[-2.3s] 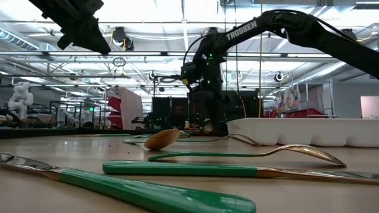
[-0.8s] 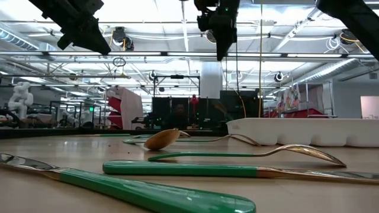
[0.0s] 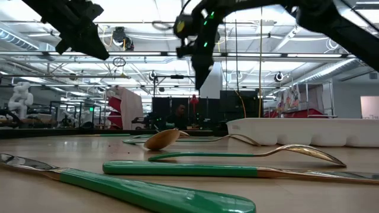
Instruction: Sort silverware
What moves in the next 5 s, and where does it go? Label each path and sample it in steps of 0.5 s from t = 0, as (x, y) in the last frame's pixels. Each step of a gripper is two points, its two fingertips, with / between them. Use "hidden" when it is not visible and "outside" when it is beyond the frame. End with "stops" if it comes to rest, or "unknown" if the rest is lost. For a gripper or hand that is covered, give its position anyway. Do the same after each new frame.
robot's right gripper: (196, 91)/(195, 90) (160, 101)/(166, 101) (166, 120)/(171, 119) (181, 125)/(184, 124) (186, 127)/(188, 127) (182, 129)/(183, 128) (181, 129)/(180, 127) (167, 116)/(164, 113) (154, 132)/(152, 127) (160, 132)/(161, 126) (160, 129)/(160, 128)

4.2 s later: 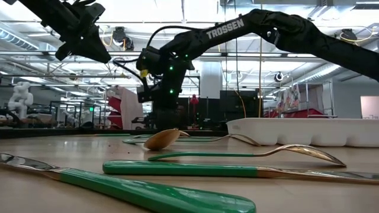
green-handled gold fork: (185, 136) (185, 136) (185, 136) (185, 136) (185, 136) (185, 136) (192, 135) (180, 98) (201, 46) (235, 21) (271, 5)
robot's left gripper: (108, 62)/(111, 59) (108, 62)/(111, 59) (108, 62)/(111, 59) (108, 62)/(111, 59) (106, 64)/(108, 62) (105, 65)/(108, 63) (105, 65)/(107, 63) (105, 65)/(107, 63) (106, 64)/(108, 62) (135, 7)/(136, 1) (136, 2)/outside
robot's right gripper: (157, 131)/(156, 124) (159, 131)/(160, 126) (161, 129)/(161, 129) (150, 109)/(151, 109) (159, 120)/(167, 116) (159, 135)/(166, 130) (174, 134)/(174, 134) (168, 96)/(168, 96) (184, 25)/(184, 25) outside outside

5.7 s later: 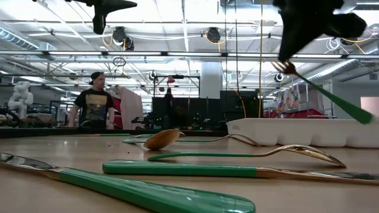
green-handled gold fork: (324, 92) (330, 140) (325, 145) (319, 150) (319, 152) (322, 151) (325, 151) (305, 128) (276, 93) (273, 80) (294, 110)
robot's left gripper: (137, 4)/outside (140, 13)/(141, 6) (141, 34)/(142, 28) (141, 34)/(142, 29) (140, 35)/(142, 30) (139, 38)/(141, 32) (139, 38)/(141, 33) (137, 43)/(139, 38) stops
robot's right gripper: (280, 63)/(280, 63) (263, 129)/(263, 129) (252, 150)/(257, 150) (247, 86)/(251, 91) (253, 89)/(243, 93) (253, 126)/(240, 129) (257, 147)/(247, 149) (247, 129)/(247, 129) (233, 60)/(233, 60) (253, 63)/(253, 63) (273, 110)/(273, 110)

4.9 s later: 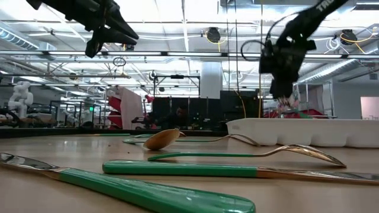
robot's left gripper: (136, 43)/(138, 38) (136, 44)/(138, 39) (136, 44)/(138, 39) (136, 44)/(138, 39) (136, 44)/(138, 39) (136, 44)/(138, 39) (136, 43)/(138, 39) (136, 43)/(138, 39) (136, 43)/(138, 39) (137, 41)/(139, 36) (141, 25)/(142, 19)
robot's right gripper: (272, 100)/(272, 100) (281, 128)/(281, 128) (279, 129)/(279, 131) (268, 67)/(269, 74) (354, 52)/(354, 62) outside outside outside outside outside outside

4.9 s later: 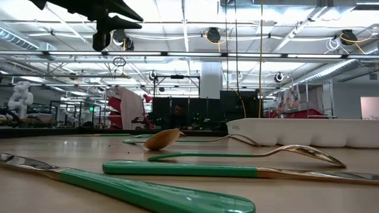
green-handled gold spoon: hidden (308, 5) (288, 34) (269, 62) (250, 69) (233, 71) (255, 92) (297, 130) (320, 148) (324, 149) (324, 149)
robot's left gripper: (141, 26)/(142, 20) (154, 7)/outside outside (173, 10)/(173, 4) (169, 13)/(169, 7) (169, 16)/(168, 10) (167, 21)/(167, 15) (166, 23)/(165, 18) (164, 26)/(164, 21) (162, 31)/(161, 26) (162, 32)/(162, 28)
robot's right gripper: outside outside (246, 1)/(246, 1) (255, 52)/(255, 52) (240, 97)/(240, 97) (218, 74)/(218, 74) (250, 96)/(250, 96) (300, 135)/(300, 135) (335, 146)/(325, 143) outside/(369, 114) outside

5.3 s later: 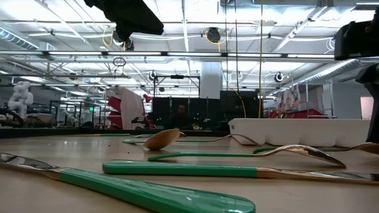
green-handled gold spoon: (324, 149) (337, 131) (355, 101) (338, 154) (336, 153) (336, 153) (336, 153) (336, 153) (334, 150) (333, 148) (316, 97)
robot's left gripper: (162, 32)/(162, 28) (162, 33)/(162, 29) (162, 33)/(162, 29) (162, 33)/(162, 30) (162, 33)/(162, 30) (159, 39)/(159, 35) (159, 39)/(159, 36) (159, 39)/(159, 36) (160, 42)/(161, 39) stops

